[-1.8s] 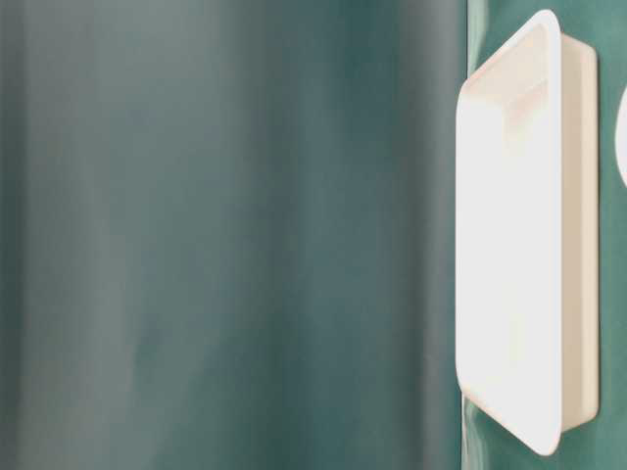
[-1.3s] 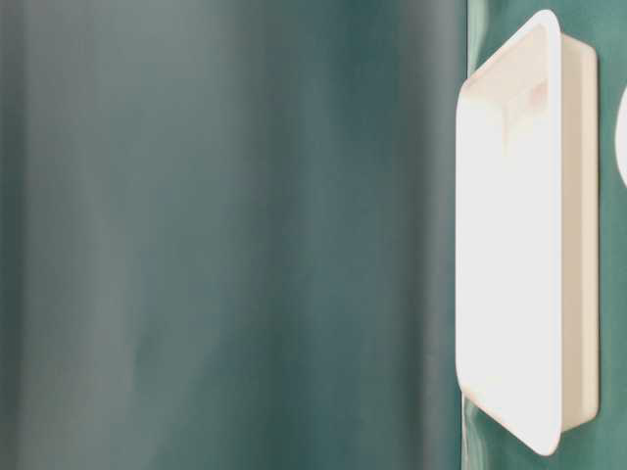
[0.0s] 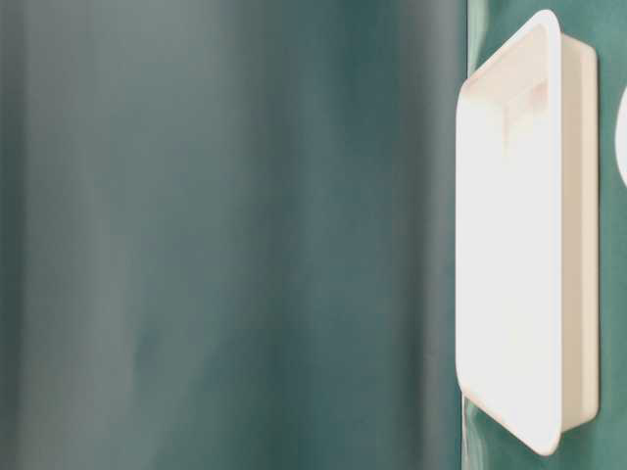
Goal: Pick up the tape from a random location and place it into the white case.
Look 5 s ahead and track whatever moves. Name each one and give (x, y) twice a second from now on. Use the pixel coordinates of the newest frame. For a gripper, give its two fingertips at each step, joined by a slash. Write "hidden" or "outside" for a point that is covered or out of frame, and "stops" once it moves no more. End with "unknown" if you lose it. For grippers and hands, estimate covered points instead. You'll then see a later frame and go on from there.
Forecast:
left gripper: outside (155, 360)/(90, 452) (134, 220)/(75, 278) (157, 165)/(108, 206) (262, 175)/(253, 228) (335, 204)/(354, 268) (354, 212)/(383, 281) (398, 222)/(449, 292) outside outside outside

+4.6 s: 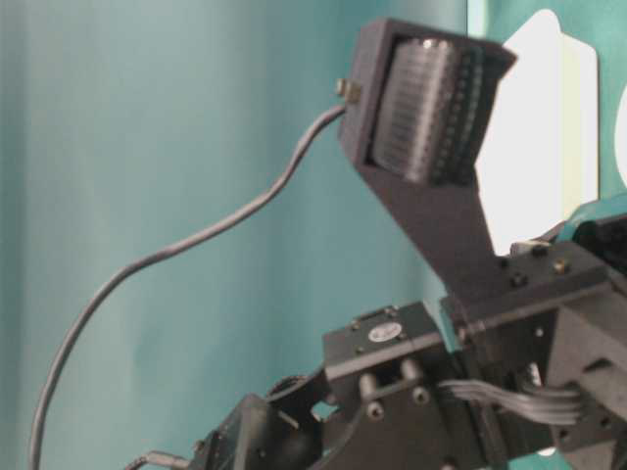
teal tape roll: hidden hidden hidden hidden (578, 325) (202, 351) (90, 386) (88, 387) (125, 336) (169, 299) (223, 286)
left gripper: outside outside outside outside (524, 279)/(558, 308) (181, 307)/(206, 341) (85, 352)/(104, 381) (83, 352)/(103, 382) (122, 311)/(136, 335) (168, 284)/(176, 303) (223, 284)/(226, 295)

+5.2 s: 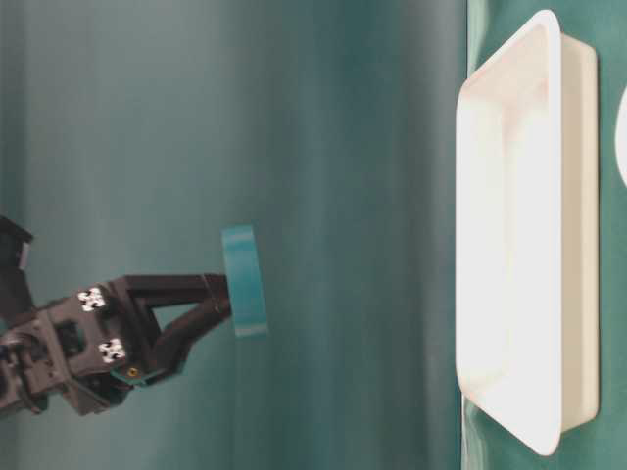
teal tape roll: (245, 281) (252, 284) (256, 225) (257, 215) (261, 217) (393, 230) (484, 242) (513, 244) (532, 245) stops
left gripper: (245, 284)/(247, 292) (252, 286)/(255, 293) (257, 229)/(260, 236) (258, 218)/(261, 225) (262, 220)/(265, 226) (388, 231)/(391, 238) (477, 243)/(481, 249) (506, 244)/(510, 250) (516, 239)/(520, 244) (453, 244)/(456, 249) (387, 256)/(392, 254)

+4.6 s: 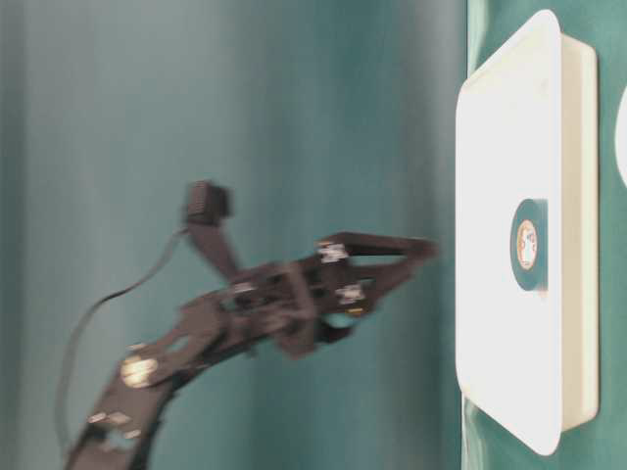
left gripper: (434, 246)/(437, 251) (373, 259)/(378, 255) (312, 272)/(319, 260) (269, 303)/(275, 287) (238, 346)/(239, 330) (207, 389)/(204, 373) outside outside outside outside outside

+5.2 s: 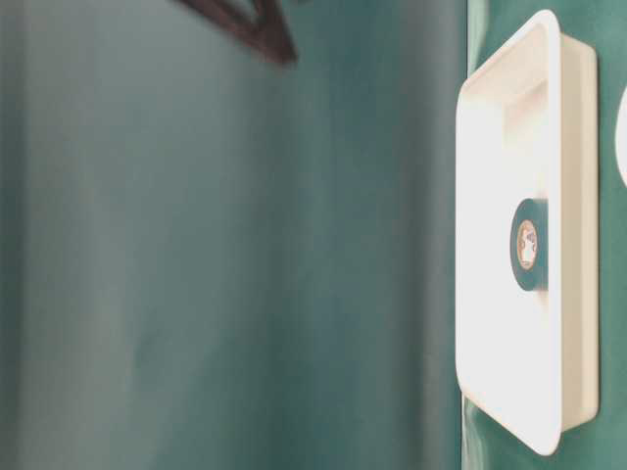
right gripper: (282, 64)/(293, 58) (272, 309)/(297, 296) outside outside outside outside outside outside outside outside outside

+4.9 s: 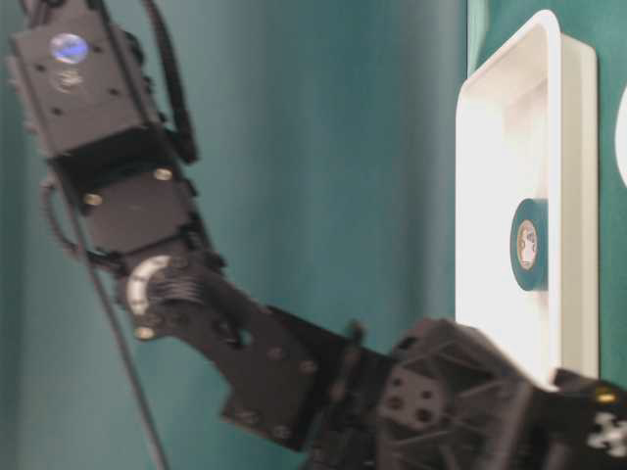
red tape roll: hidden hidden hidden hidden hidden (463, 467) (413, 467) (327, 468) (322, 468) stops

